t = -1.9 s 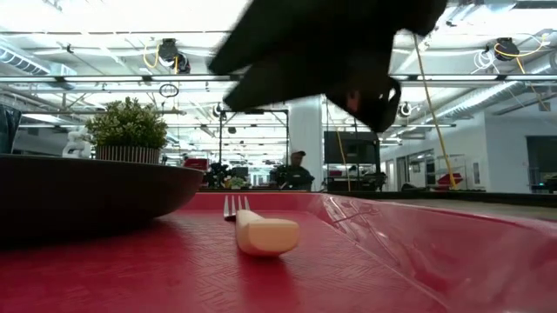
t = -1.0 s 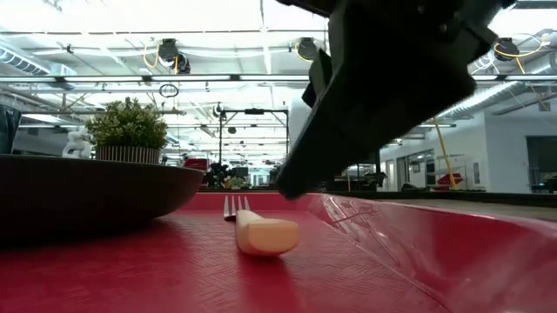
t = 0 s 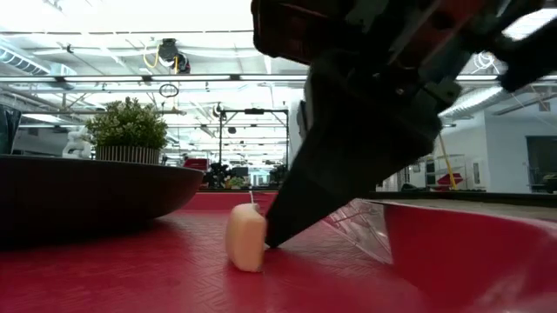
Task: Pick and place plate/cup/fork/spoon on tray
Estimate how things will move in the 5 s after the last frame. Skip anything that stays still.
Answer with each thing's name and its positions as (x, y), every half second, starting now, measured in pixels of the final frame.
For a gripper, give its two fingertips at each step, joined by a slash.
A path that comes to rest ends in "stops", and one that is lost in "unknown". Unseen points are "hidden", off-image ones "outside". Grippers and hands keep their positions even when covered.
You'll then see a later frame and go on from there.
fork with peach handle: (246, 233) (235, 231) (224, 228) (212, 226) (212, 226) (212, 226) (183, 227) (183, 227) (182, 226) (181, 225) (203, 213)
robot's right gripper: (259, 238)/(259, 238) (236, 187)/(236, 187) (269, 173)/(269, 173) (253, 173)/(253, 173) (254, 184)/(254, 184) (247, 184)/(247, 184) (238, 205)/(238, 205) (245, 155)/(245, 155) (286, 208)/(286, 208) (274, 209)/(274, 209) (260, 205)/(260, 205)

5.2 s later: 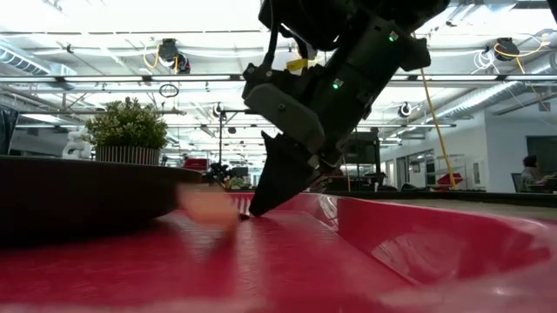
fork with peach handle: (214, 207) (229, 225) (229, 225) (225, 225) (204, 226) (200, 226) (200, 226) (200, 226) (200, 226) (192, 224) (179, 220)
robot's right gripper: (254, 212)/(254, 212) (250, 209)/(250, 209) (264, 184)/(264, 184) (244, 202)/(244, 202) (226, 241)/(226, 241) (275, 183)/(275, 183) (255, 181)/(254, 180) (244, 173)/(225, 160) (252, 171)/(225, 158) (249, 225)/(220, 208) (246, 226)/(239, 223)

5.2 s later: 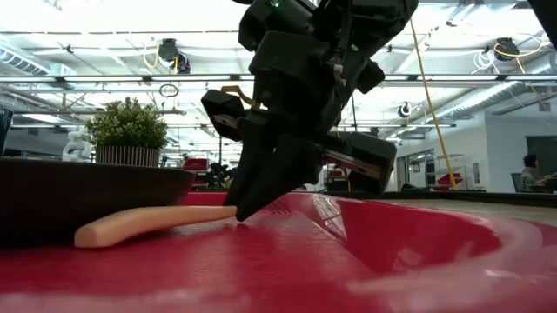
fork with peach handle: (174, 219) (212, 201) (250, 154) (289, 124) (308, 112) (299, 94) (242, 66) hidden hidden hidden hidden
robot's left gripper: outside outside outside outside (244, 83)/(278, 38) (217, 119)/(240, 101) (204, 112)/(209, 107) outside outside outside outside
robot's right gripper: (243, 226)/(241, 225) (268, 195)/(268, 195) (301, 184)/(301, 184) (346, 120)/(346, 120) (354, 131)/(354, 131) (343, 97)/(343, 97) (323, 80)/(320, 81) outside outside outside outside

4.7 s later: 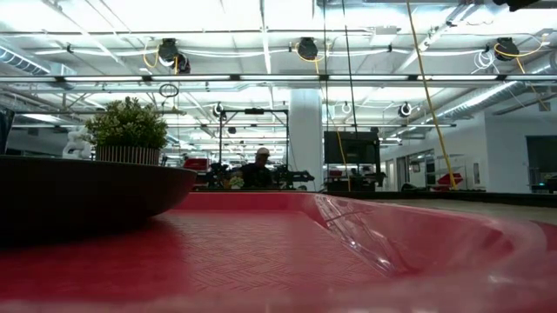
fork with peach handle: hidden hidden hidden hidden (292, 3) (257, 91) (222, 154) (225, 178) (237, 193) (250, 207) (279, 213)
red plastic tray: (264, 251) (264, 251) (264, 251) (264, 251) (264, 251) (264, 251) (264, 251) (263, 251) (262, 251) (261, 251) (277, 249)
dark brown plate: (75, 195) (75, 195) (75, 195) (75, 195) (75, 195) (75, 195) (75, 195) (74, 195) (73, 195) (72, 195) (98, 196)
robot's right gripper: outside outside outside outside outside (245, 67)/(246, 71) (219, 121)/(221, 125) (217, 158)/(221, 165) (223, 172)/(230, 182) (227, 183)/(247, 210) (252, 186)/(280, 213)

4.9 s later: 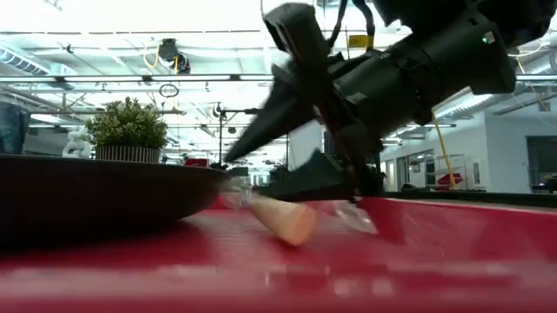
fork with peach handle: (272, 212) (309, 217) (309, 217) (309, 217) (309, 217) (309, 217) (331, 215) (329, 145) (301, 33) (334, 74) (365, 21)
red plastic tray: (274, 250) (287, 248) stops
dark brown plate: (91, 196) (126, 196) stops
robot's right gripper: (242, 187)/(272, 218) (270, 163)/(296, 187) (302, 72)/(322, 116) (317, 98)/(342, 137) (337, 192)/(359, 180) (303, 199)/(334, 189) (323, 226)/(331, 225) (340, 135)/(346, 136) outside (314, 66)/(322, 78) outside/(370, 11)

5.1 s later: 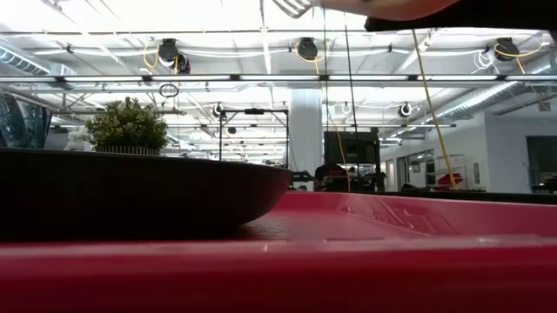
fork with peach handle: (370, 3) hidden hidden hidden hidden hidden hidden hidden hidden (279, 10) (265, 26)
robot's left gripper: outside outside outside outside outside outside outside outside outside outside (267, 22)/(269, 20)
robot's right gripper: outside/(371, 6) outside outside outside outside outside outside outside outside outside outside

